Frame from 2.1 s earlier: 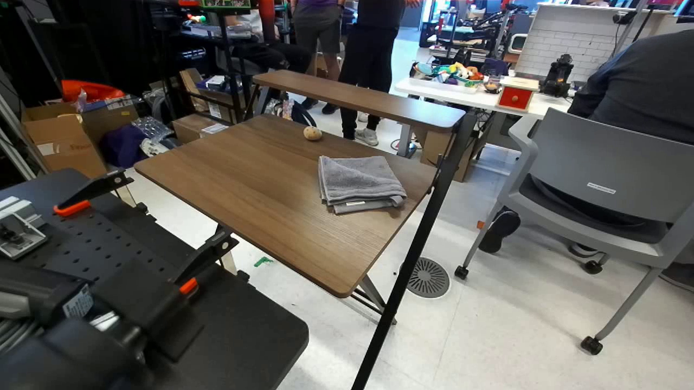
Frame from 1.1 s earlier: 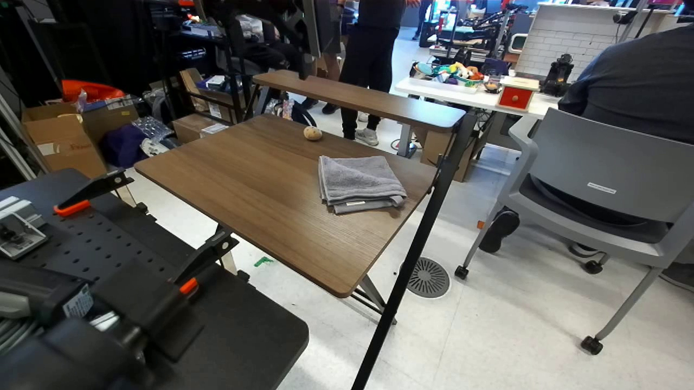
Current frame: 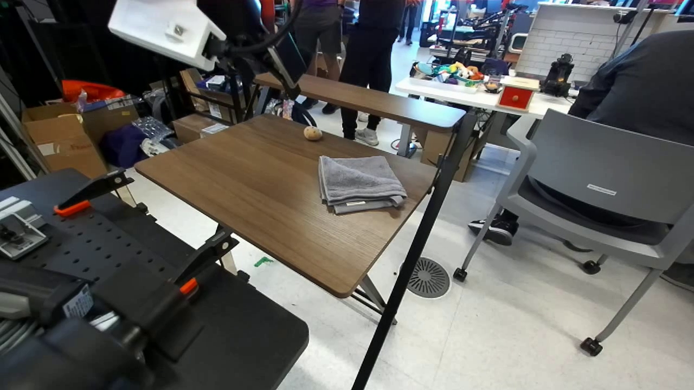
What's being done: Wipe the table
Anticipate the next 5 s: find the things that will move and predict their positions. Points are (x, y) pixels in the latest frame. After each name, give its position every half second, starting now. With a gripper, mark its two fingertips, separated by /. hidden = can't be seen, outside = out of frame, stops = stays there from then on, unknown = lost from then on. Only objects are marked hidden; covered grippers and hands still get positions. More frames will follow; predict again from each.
gripper: (294, 96)/(252, 82) (313, 134)/(281, 119) (313, 139)/(281, 124) (309, 183)/(266, 179) (307, 192)/(260, 192) (297, 162)/(254, 156) (304, 149)/(267, 143) (310, 143)/(275, 137) (317, 133)/(285, 127) (317, 142)/(287, 136) (326, 137)/(297, 131)

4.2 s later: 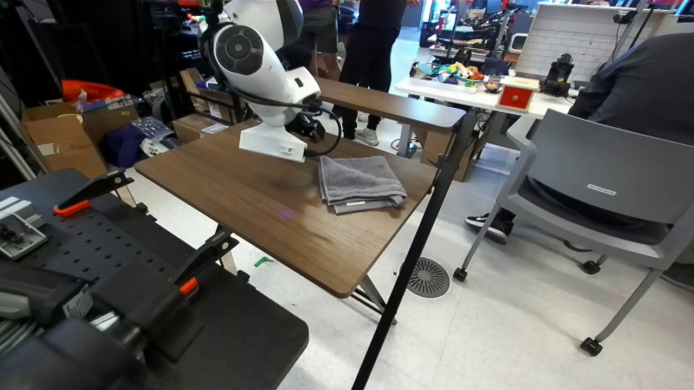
gripper: (314, 141)/(283, 135) (322, 140)/(293, 134) (325, 136)/(297, 129) (318, 138)/(297, 130) (313, 137)/(307, 134) (305, 141)/(305, 140) (312, 148)/(299, 143) (341, 132)/(315, 123) (336, 140)/(310, 131) (326, 132)/(301, 123) (324, 135)/(299, 126)

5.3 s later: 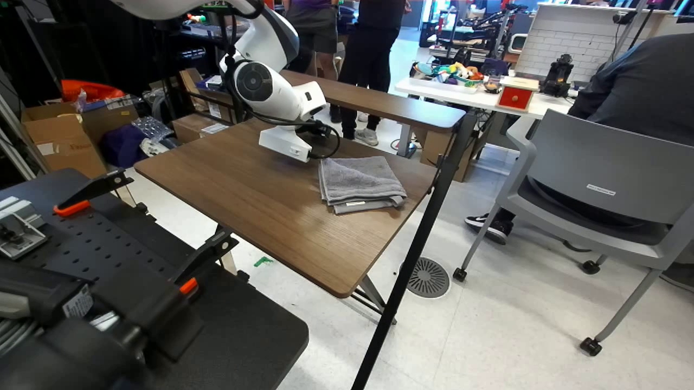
small tan spotted ball: hidden hidden hidden hidden (202, 163) hidden hidden hidden hidden (183, 163) (183, 163)
gripper: (323, 135)/(306, 129) (317, 132)/(312, 131) (288, 136)/(284, 135) (262, 145)/(257, 143) (206, 166)/(201, 163) (152, 174)/(144, 171) (161, 141)/(153, 139) (181, 153)/(174, 151) (192, 165)/(177, 161) (204, 162)/(168, 153) (253, 139)/(216, 133)

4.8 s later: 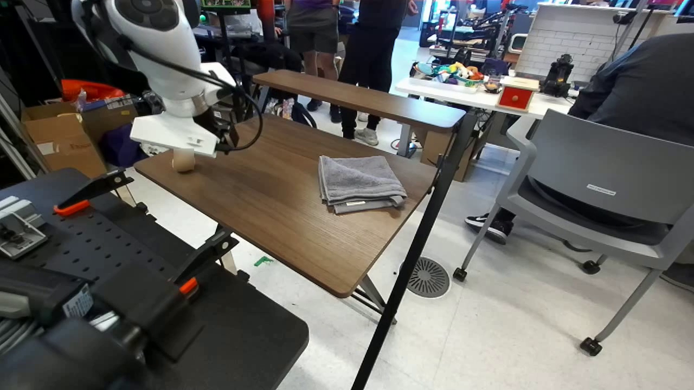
gripper: (225, 151)/(188, 143) (295, 133)/(261, 128) (333, 187)/(304, 172) (342, 199)/(313, 181) (351, 185)/(328, 161) (364, 170)/(345, 143) (348, 186)/(328, 160) (339, 194)/(320, 169) (327, 202)/(309, 177) (339, 167)/(326, 139) (362, 156)/(353, 131)

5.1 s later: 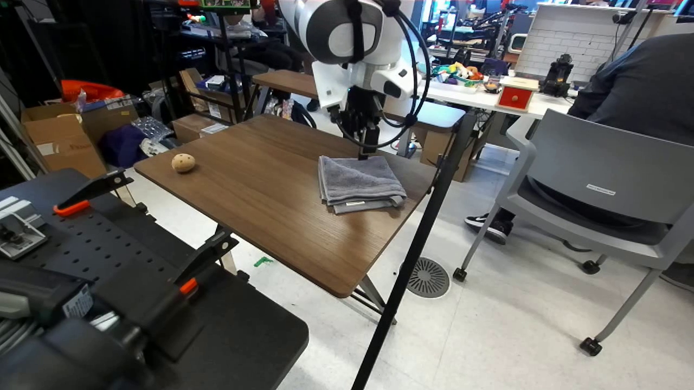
folded gray towel: (360, 183) (360, 183) (360, 186) (359, 184) (343, 185) (301, 192) (289, 198) (346, 211) (358, 216) (347, 208) (334, 198)
gripper: (362, 160)/(354, 134) (362, 179)/(355, 155) (361, 185)/(355, 162) (362, 193)/(353, 176) (353, 194)/(335, 177) (306, 196)/(282, 178) (290, 203)/(267, 184) (350, 216)/(326, 197) (364, 222)/(338, 203) (320, 202)/(296, 180) (319, 189)/(294, 167)

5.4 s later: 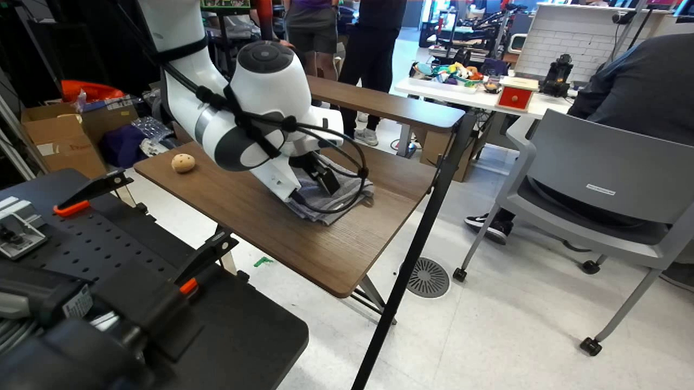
folded gray towel: (323, 191) (327, 192) (327, 192) (328, 192) (329, 193) (366, 181) (356, 172) (343, 167) (329, 162) (318, 156) (306, 149)
gripper: (323, 189)/(298, 169) (330, 163)/(304, 144) (343, 180)/(316, 164) (344, 184)/(317, 168) (345, 205)/(319, 189) (375, 200)/(356, 180) (373, 190)/(355, 171) (315, 174)/(297, 156) (330, 176)/(312, 158) (364, 184)/(345, 165) (323, 166)/(305, 149)

